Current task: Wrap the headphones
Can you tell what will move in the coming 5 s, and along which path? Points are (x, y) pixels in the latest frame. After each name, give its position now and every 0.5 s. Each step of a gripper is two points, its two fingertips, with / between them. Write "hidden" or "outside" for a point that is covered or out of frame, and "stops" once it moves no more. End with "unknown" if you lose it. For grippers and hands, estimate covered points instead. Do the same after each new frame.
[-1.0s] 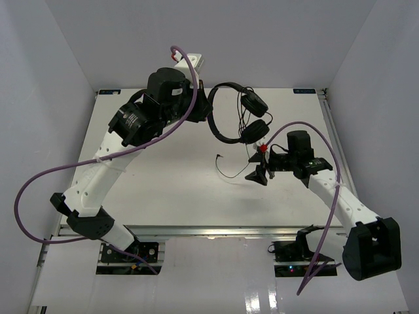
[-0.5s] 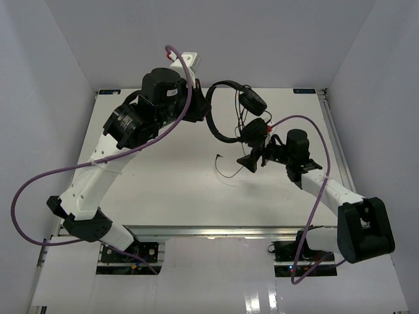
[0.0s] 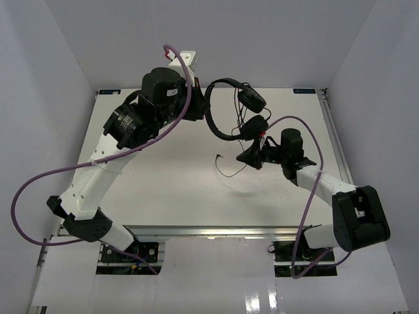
black wired headphones: (238, 113) (223, 98) (223, 111) (228, 137) (236, 154) (234, 161) (236, 159) (240, 147) (240, 128) (240, 124) (222, 113)
robot's left gripper: (209, 104)/(209, 104) (194, 92)/(195, 92) (196, 108)/(196, 109) (208, 134)/(208, 134) (215, 150)/(215, 150) (213, 155)/(214, 155) (215, 150)/(215, 150) (218, 139)/(218, 140) (216, 117)/(216, 117) (216, 117)/(217, 118) (194, 119)/(194, 119)
robot's right gripper: (236, 157)/(236, 157) (242, 174)/(242, 174) (250, 151)/(250, 151) (252, 138)/(252, 138) (254, 128)/(254, 127) (251, 130)/(251, 130) (249, 141)/(249, 139) (240, 149)/(241, 143) (235, 160)/(235, 156) (235, 157)/(236, 155) (241, 157)/(242, 157)

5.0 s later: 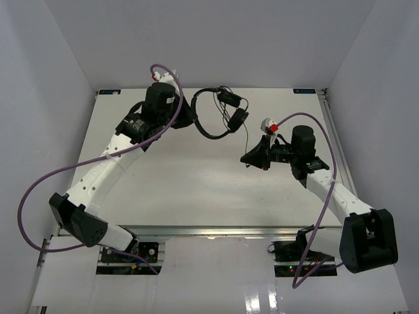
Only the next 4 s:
black wired headphones: (222, 113) (221, 118) (223, 141) (225, 161) (224, 167) stops
robot's left gripper: (197, 116)/(197, 116) (200, 126)/(200, 126) (202, 140)/(202, 140) (203, 160)/(204, 160) (202, 165)/(203, 165) (193, 162)/(208, 162) (191, 149)/(210, 151) (181, 157)/(198, 163) (178, 170)/(193, 178)
robot's right gripper: (240, 158)/(240, 158) (234, 157)/(234, 157) (238, 166)/(238, 166) (241, 163)/(241, 163) (232, 159)/(231, 156) (235, 166)/(234, 149) (240, 152)/(246, 130) (257, 148)/(272, 133) (272, 148)/(293, 140)

